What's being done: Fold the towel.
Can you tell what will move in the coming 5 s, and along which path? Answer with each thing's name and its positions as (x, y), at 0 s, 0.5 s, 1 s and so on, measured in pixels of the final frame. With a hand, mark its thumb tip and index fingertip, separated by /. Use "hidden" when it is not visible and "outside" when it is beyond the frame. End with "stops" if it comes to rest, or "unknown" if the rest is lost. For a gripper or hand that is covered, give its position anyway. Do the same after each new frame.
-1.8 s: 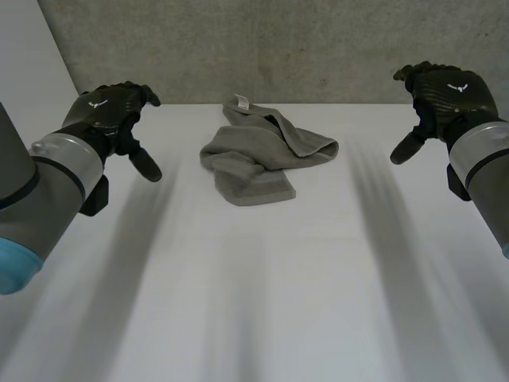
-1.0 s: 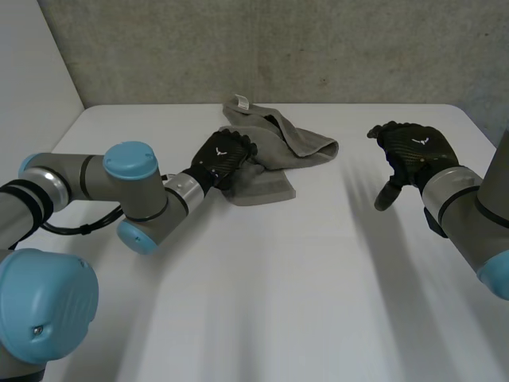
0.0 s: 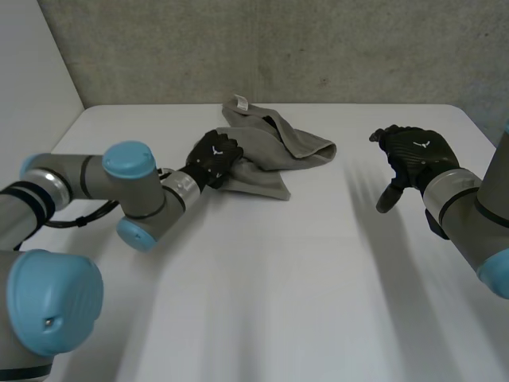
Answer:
grey towel: (261, 153) (249, 171) (219, 216) (210, 217) (201, 217) (195, 217) (208, 221) (234, 229) (260, 237) (270, 240) (270, 240)
left hand: (223, 182)/(240, 155) (235, 127)/(254, 94) (141, 171)/(148, 151) (143, 197)/(160, 161) (145, 223)/(173, 171) (160, 247)/(185, 212) (173, 253)/(193, 219) (183, 247)/(198, 199) (193, 242)/(203, 178) (202, 241)/(208, 177) (210, 242)/(214, 188)
right hand: (380, 209)/(371, 139) (380, 195)/(371, 119) (378, 200)/(366, 124) (357, 219)/(339, 144) (336, 239)/(313, 164) (329, 251)/(304, 177) (327, 251)/(307, 179) (327, 245)/(316, 174) (326, 239)/(325, 169) (316, 234)/(320, 169) (300, 231)/(307, 172)

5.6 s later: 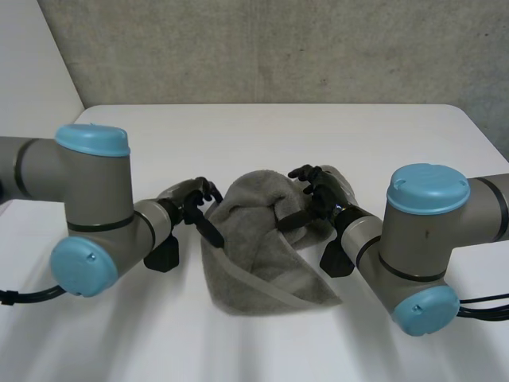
grey towel: (270, 240) (288, 244) (305, 248) (322, 252) (321, 254) (317, 255) (308, 255) (298, 256) (296, 259) (290, 255) (288, 243)
left hand: (220, 244)/(220, 201) (229, 251)/(230, 209) (237, 259)/(240, 217) (245, 266)/(251, 225) (238, 266)/(246, 240) (231, 262)/(239, 244) (223, 251)/(231, 235) (207, 232)/(215, 217) (204, 238)/(213, 224) (196, 224)/(206, 211) (186, 215)/(197, 203)
right hand: (280, 227)/(290, 175) (296, 230)/(299, 182) (312, 233)/(307, 188) (328, 236)/(316, 195) (342, 238)/(328, 184) (370, 260)/(346, 196) (420, 312)/(373, 244) (397, 324)/(355, 267) (352, 289)/(332, 250) (355, 257)/(332, 230) (362, 239)/(338, 219)

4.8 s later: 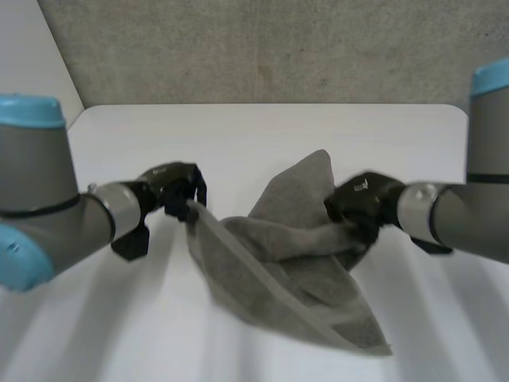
grey towel: (286, 253) (290, 228) (294, 204) (296, 192) (296, 195) (296, 196) (296, 195) (296, 197) (291, 200) (288, 201) (284, 200)
left hand: (191, 216)/(202, 204) (179, 214)/(189, 202) (168, 213)/(177, 201) (157, 231)/(173, 194) (174, 250)/(196, 184) (184, 238)/(194, 198) (182, 235)/(186, 215) (180, 237)/(184, 219) (151, 212)/(156, 198) (138, 206)/(143, 191) (137, 205)/(142, 191)
right hand: (358, 238)/(332, 218) (368, 241)/(345, 220) (377, 245)/(358, 223) (382, 248)/(365, 226) (380, 252)/(364, 229) (381, 255)/(364, 231) (383, 254)/(367, 230) (386, 251)/(370, 223) (399, 250)/(388, 209) (411, 244)/(399, 210) (414, 224)/(400, 201)

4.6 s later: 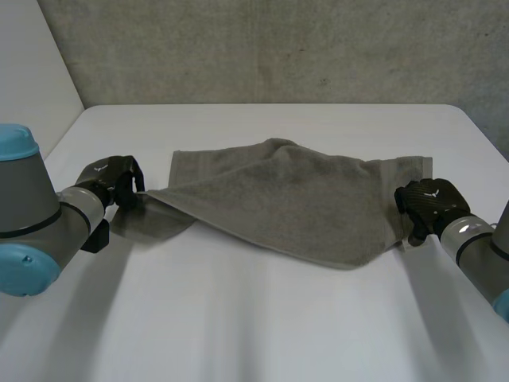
grey towel: (288, 201) (283, 200) (280, 199) (278, 199) (278, 199) (278, 198) (277, 196) (290, 198) (298, 215) (298, 222) (298, 223)
left hand: (137, 205)/(142, 191) (137, 205)/(142, 191) (139, 206)/(144, 192) (144, 209)/(149, 196) (144, 210)/(149, 196) (147, 211)/(151, 197) (147, 210)/(151, 197) (146, 206)/(151, 193) (150, 209)/(155, 195) (152, 211)/(157, 197) (153, 212)/(157, 198)
right hand: (414, 242)/(401, 211) (414, 220)/(400, 199) (411, 200)/(395, 177) (395, 205)/(372, 159) (389, 244)/(364, 209) (383, 238)/(363, 208) (381, 225)/(363, 199) (418, 214)/(400, 193) (432, 238)/(413, 220) (428, 247)/(410, 231) (422, 246)/(406, 232)

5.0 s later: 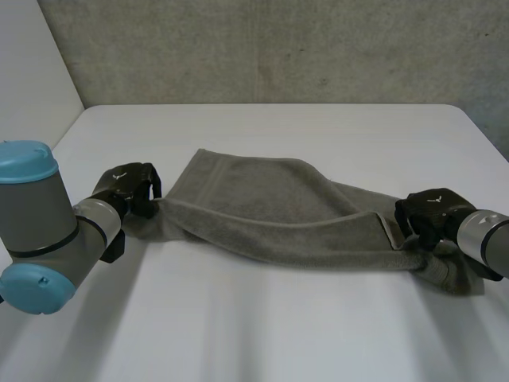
grey towel: (298, 223) (310, 218) (310, 216) (299, 198) (287, 180) (279, 152) (281, 86) (282, 20) (282, 84) (282, 149) (271, 184)
left hand: (153, 212)/(157, 198) (150, 204)/(156, 190) (135, 180)/(145, 167) (130, 168)/(138, 153) (124, 157)/(131, 140) (119, 148)/(125, 129) outside outside outside (110, 149)/(115, 134) (124, 150)/(129, 137)
right hand: (422, 246)/(406, 232) (433, 187)/(416, 166) (453, 185)/(430, 171) (454, 161)/(434, 142) (456, 138)/(437, 113) (455, 110)/(439, 81) (445, 64)/(432, 43) (436, 17)/(425, 4) (456, 62)/(445, 47) (476, 107)/(465, 89) (440, 145)/(427, 130)

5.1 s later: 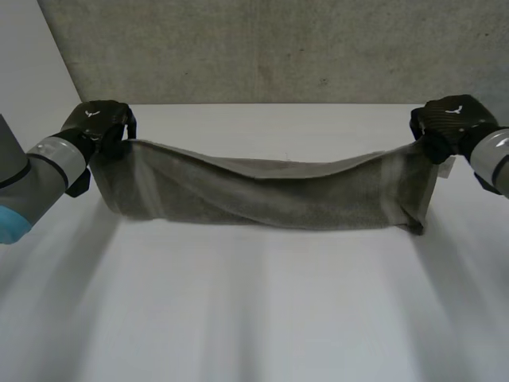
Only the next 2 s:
grey towel: (269, 189) (265, 40) (266, 123) (269, 171) (273, 196)
left hand: (127, 150)/(132, 138) outside (111, 169)/(116, 154) (119, 170)/(125, 156) (132, 172)/(139, 159)
right hand: (431, 153)/(417, 137) outside (442, 159)/(429, 138) (437, 162)/(424, 143) (428, 167)/(415, 151)

